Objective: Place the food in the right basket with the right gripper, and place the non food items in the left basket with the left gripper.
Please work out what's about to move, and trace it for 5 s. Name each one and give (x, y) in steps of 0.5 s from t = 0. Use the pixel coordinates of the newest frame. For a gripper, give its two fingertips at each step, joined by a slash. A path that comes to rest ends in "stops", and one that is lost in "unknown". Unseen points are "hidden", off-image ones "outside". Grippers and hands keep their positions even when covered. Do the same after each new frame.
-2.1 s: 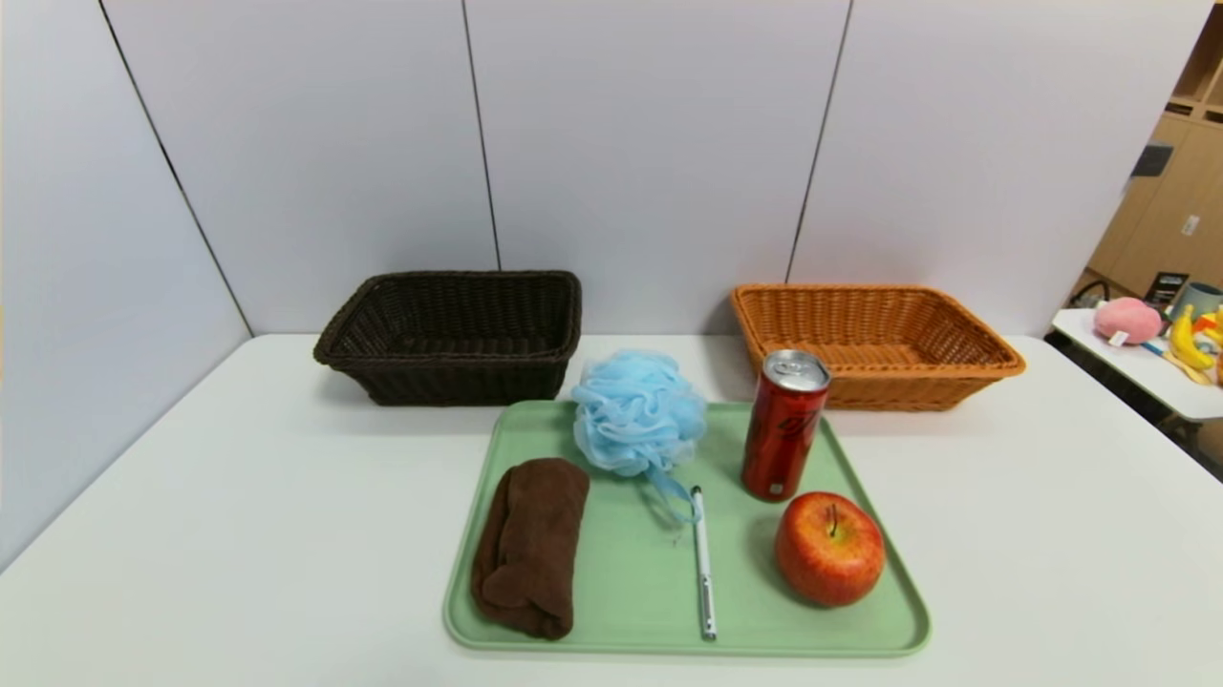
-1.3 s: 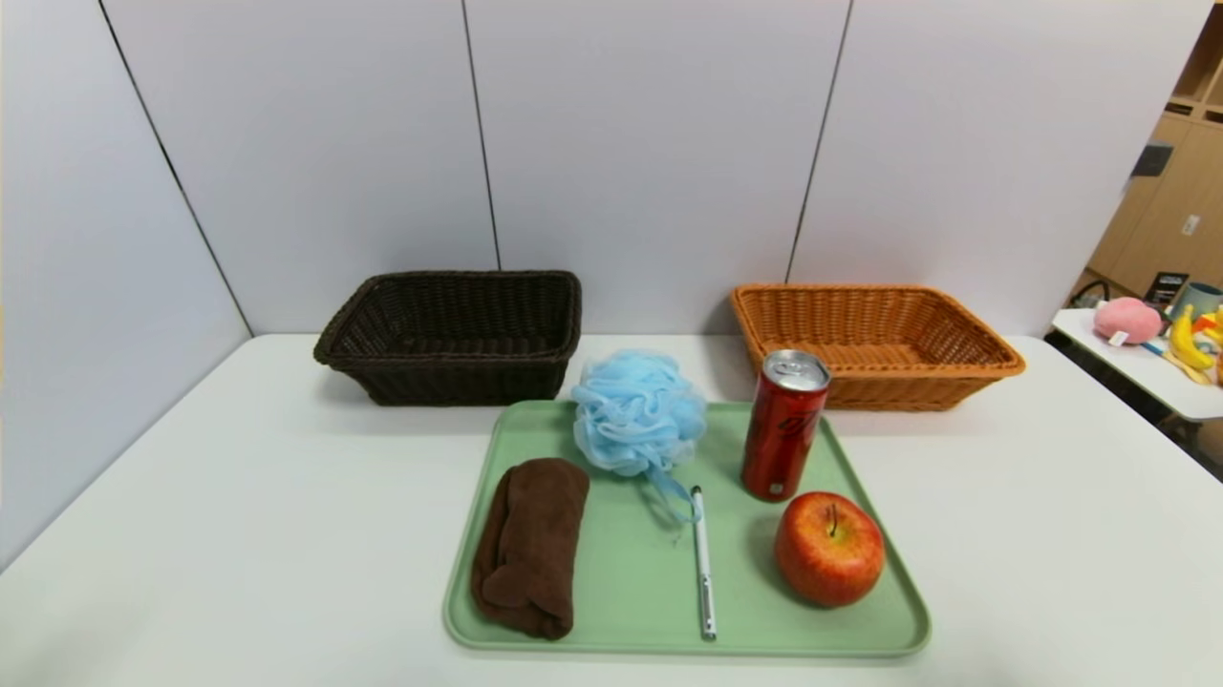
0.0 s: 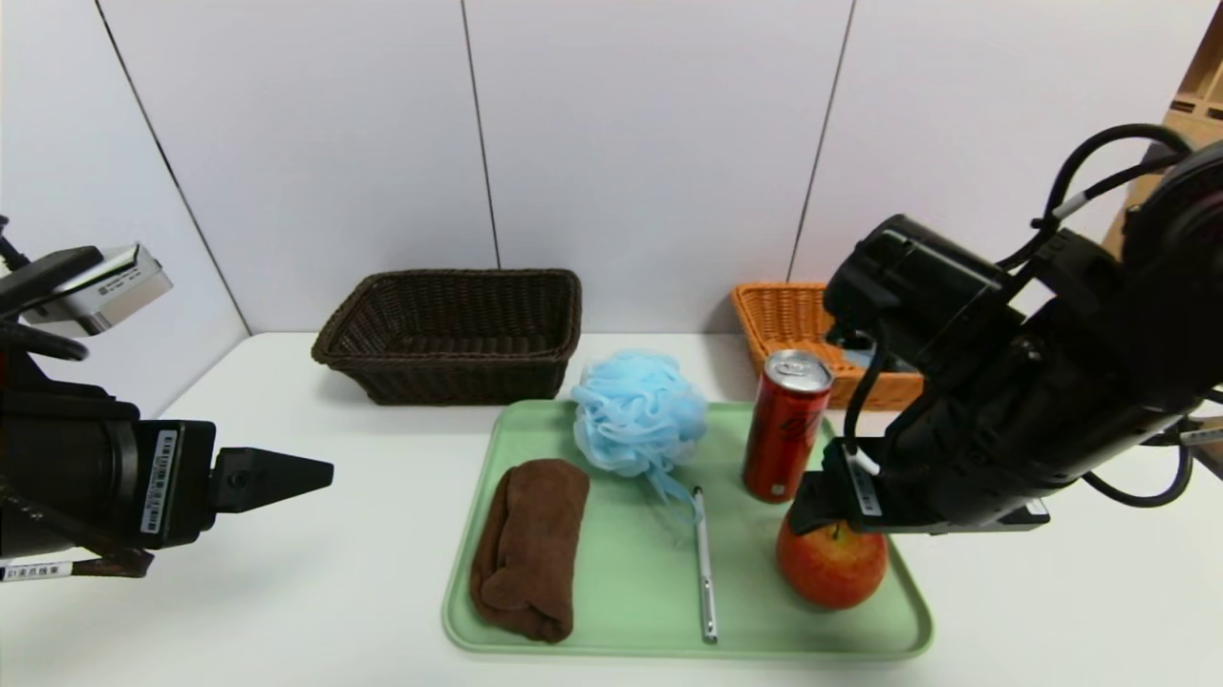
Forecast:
red apple: (831, 552) (833, 551) (835, 550) (835, 548) (850, 561) (891, 513) (972, 302) (940, 236) (892, 278) (879, 321) (897, 347)
robot's left gripper: (191, 472)/(320, 470) (212, 461)/(338, 464) (227, 460)/(351, 466) (230, 462)/(354, 468) (235, 463)/(358, 472) (228, 462)/(351, 472) (228, 462)/(351, 473) (232, 456)/(355, 467) (236, 458)/(358, 470) stops
robot's right gripper: (807, 532)/(937, 527) (803, 545)/(927, 542) (788, 553)/(908, 549) (793, 560)/(892, 556) (815, 570)/(896, 566) (851, 563)/(939, 560) (952, 339)/(1039, 348) (919, 223)/(981, 238) (874, 278)/(925, 291) (855, 309)/(914, 322) (853, 279)/(924, 296)

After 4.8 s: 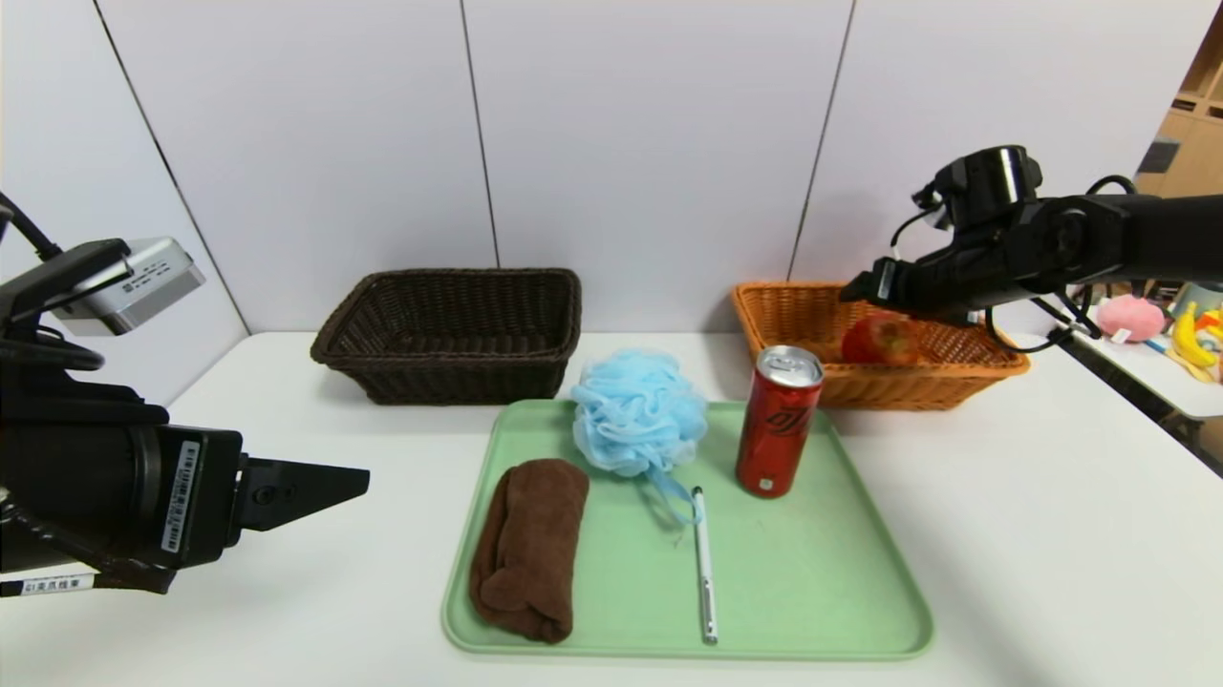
red apple: (883, 345) (919, 349) stops
red soda can: (778, 422) (778, 422) (778, 422) (778, 422) (778, 422) (775, 422) (774, 422) (774, 422) (774, 422) (775, 419) (767, 388)
robot's left gripper: (237, 464)/(359, 476) (235, 477)/(357, 490) (240, 484)/(361, 497) (232, 492)/(353, 506) (237, 483)/(358, 496) (239, 484)/(360, 497) (240, 485)/(360, 498) (245, 489)/(364, 504) (253, 492)/(372, 506) (269, 486)/(386, 498) (273, 492)/(390, 506)
robot's right gripper: (852, 301)/(918, 316) (857, 232)/(938, 251) (907, 329)/(1008, 329) (934, 532)/(1028, 493) (811, 483)/(901, 449) (738, 442)/(825, 416) (717, 435)/(800, 411) (725, 419)/(807, 401) (726, 423)/(807, 406) (741, 421)/(785, 411) (733, 421)/(776, 410)

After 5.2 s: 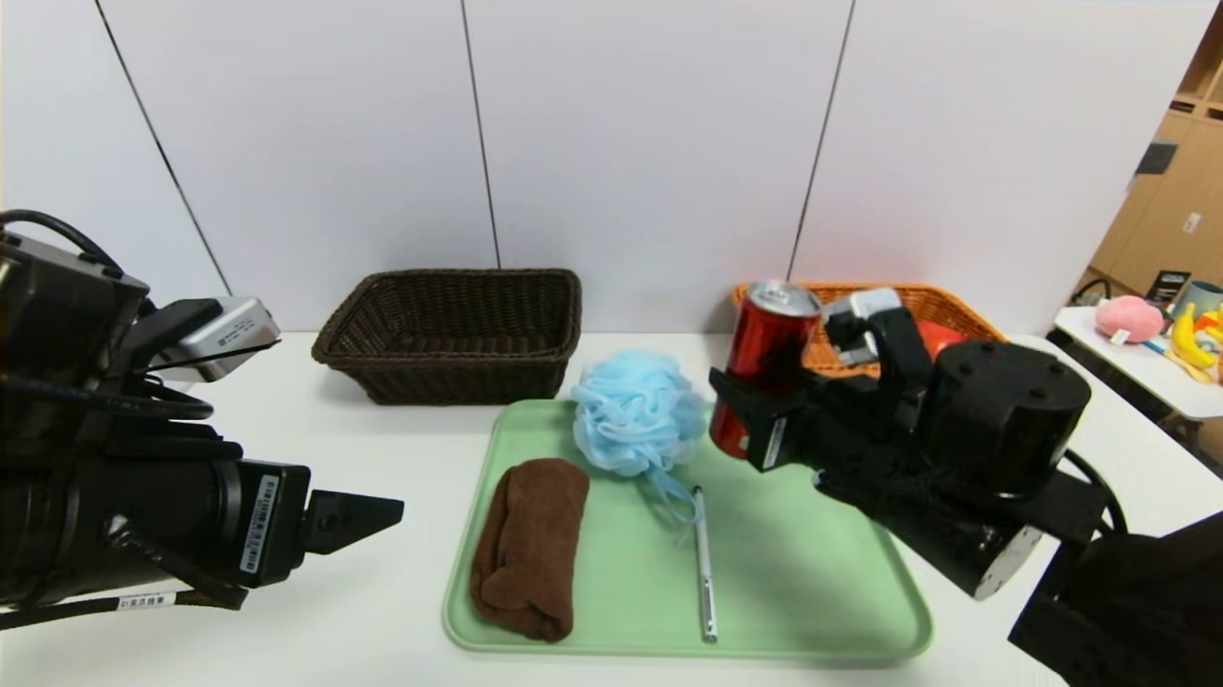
red soda can: (762, 370) (829, 194) (849, 203) (844, 246) (829, 275) (820, 300) (820, 312) stops
robot's left gripper: (277, 493)/(393, 507) (284, 496)/(400, 510) (286, 496)/(402, 510) (301, 483)/(415, 495) (305, 483)/(418, 495) (303, 483)/(416, 496) (302, 477)/(415, 489) (314, 416)/(430, 421) (384, 429)/(511, 435) (457, 478)/(577, 476) (466, 501)/(578, 502)
robot's right gripper: (725, 386)/(770, 375) (769, 175)/(819, 175) (819, 217)/(862, 217) (812, 253)/(852, 253) (805, 280)/(842, 279) (797, 287)/(844, 286) (797, 263)/(861, 260) (859, 172)/(947, 169) (930, 288)/(1040, 297) (936, 359)/(1049, 366) (930, 375)/(1041, 382)

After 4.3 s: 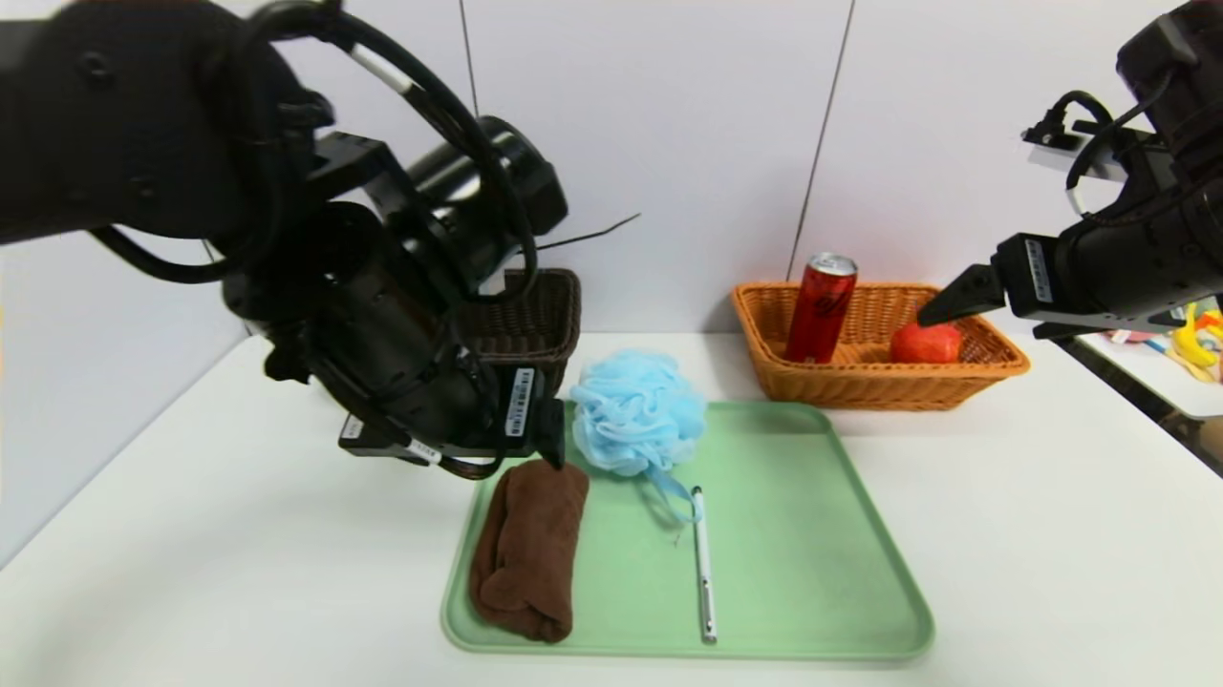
rolled brown towel: (531, 548) (531, 548) (531, 548) (531, 548) (528, 549) (531, 538) (527, 361) (452, 264) (422, 279) (411, 315) (407, 315)
robot's left gripper: (431, 458)/(556, 457) (469, 494)/(584, 494) (464, 508)/(575, 509) (478, 534)/(587, 533) (488, 538)/(579, 537) (530, 527)/(551, 526) (551, 360)/(572, 355) (417, 232)/(435, 227) (410, 279)/(435, 272) (384, 304)/(441, 290) (364, 223)/(446, 205)
robot's right gripper: (935, 325)/(1048, 334) (933, 371)/(1045, 378) (930, 380)/(1040, 387) (929, 381)/(1040, 388) (929, 381)/(1038, 389) (930, 386)/(1039, 394) (928, 389)/(1035, 397) (904, 377)/(1004, 386) (903, 385)/(1003, 393) stops

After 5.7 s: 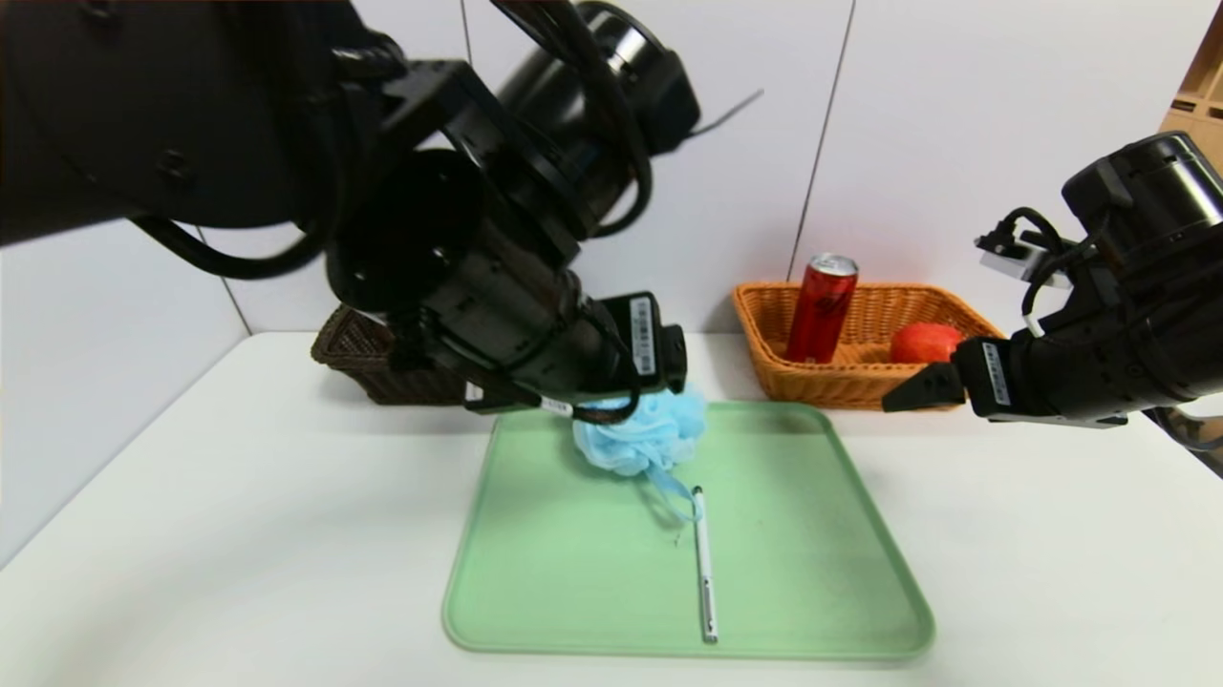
robot's left gripper: (551, 401)/(678, 386) (643, 504)/(776, 521) (660, 523)/(782, 551) (672, 522)/(789, 548) (601, 413)/(709, 429) (581, 356)/(678, 354) (591, 372)/(685, 372) (594, 389)/(684, 388) (596, 401)/(682, 402) (610, 410)/(675, 410) (627, 409)/(655, 408)
robot's right gripper: (900, 408)/(1001, 416) (896, 426)/(998, 433) (893, 449)/(993, 455) (902, 469)/(1003, 474) (905, 477)/(1007, 482) (899, 485)/(999, 489) (900, 491)/(1000, 495) (904, 491)/(1005, 495) (887, 439)/(981, 441) (885, 432)/(977, 426) (891, 433)/(984, 427)

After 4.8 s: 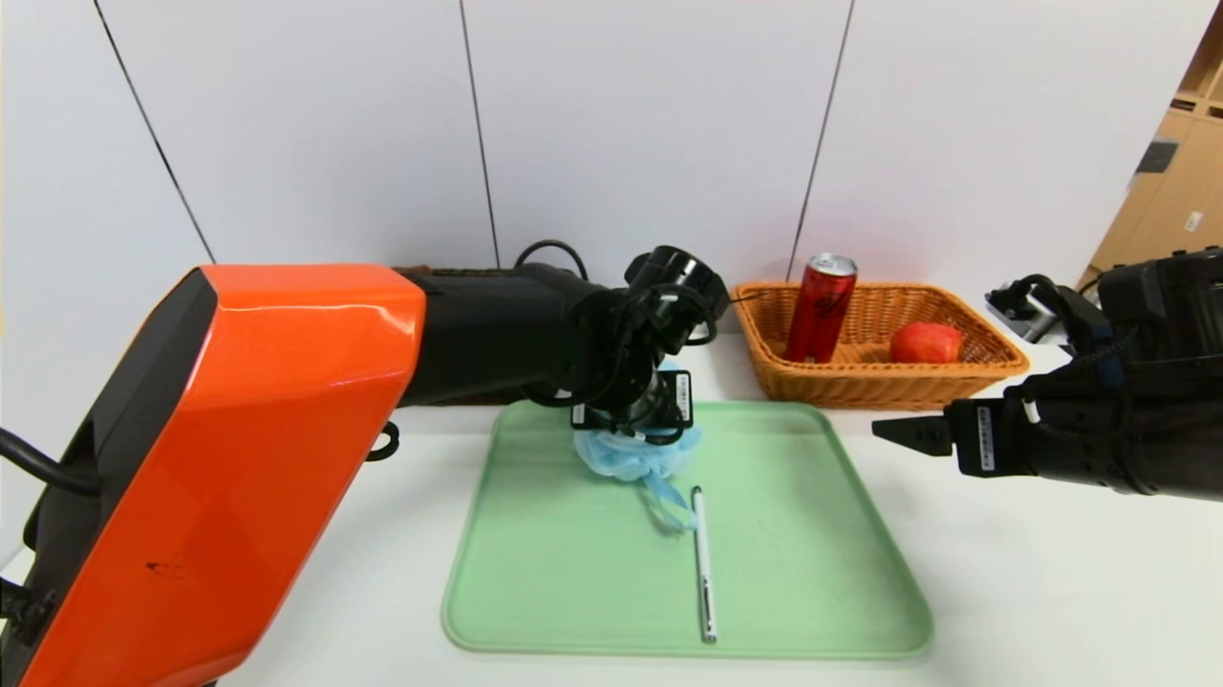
blue bath pouf: (636, 424) (638, 411) (633, 281) (475, 198) (472, 263) (488, 315) hidden hidden hidden hidden hidden
robot's left gripper: (622, 411)/(662, 411) (631, 399)/(660, 397) (612, 270)/(645, 262) (454, 187)/(481, 178) (459, 259)/(487, 252) (456, 299)/(511, 287) (435, 227)/(511, 213) (497, 338)/(610, 343) (627, 470)/(753, 483) (649, 512)/(768, 532) (651, 529)/(762, 551)
robot's right gripper: (888, 432)/(980, 426) (897, 437)/(990, 431) (900, 444)/(995, 438) (901, 448)/(995, 442) (902, 454)/(997, 448) (905, 456)/(1002, 451) (908, 462)/(1005, 456) (911, 475)/(1008, 469) (914, 485)/(1012, 480) (918, 507)/(1016, 502) (920, 513)/(1017, 508)

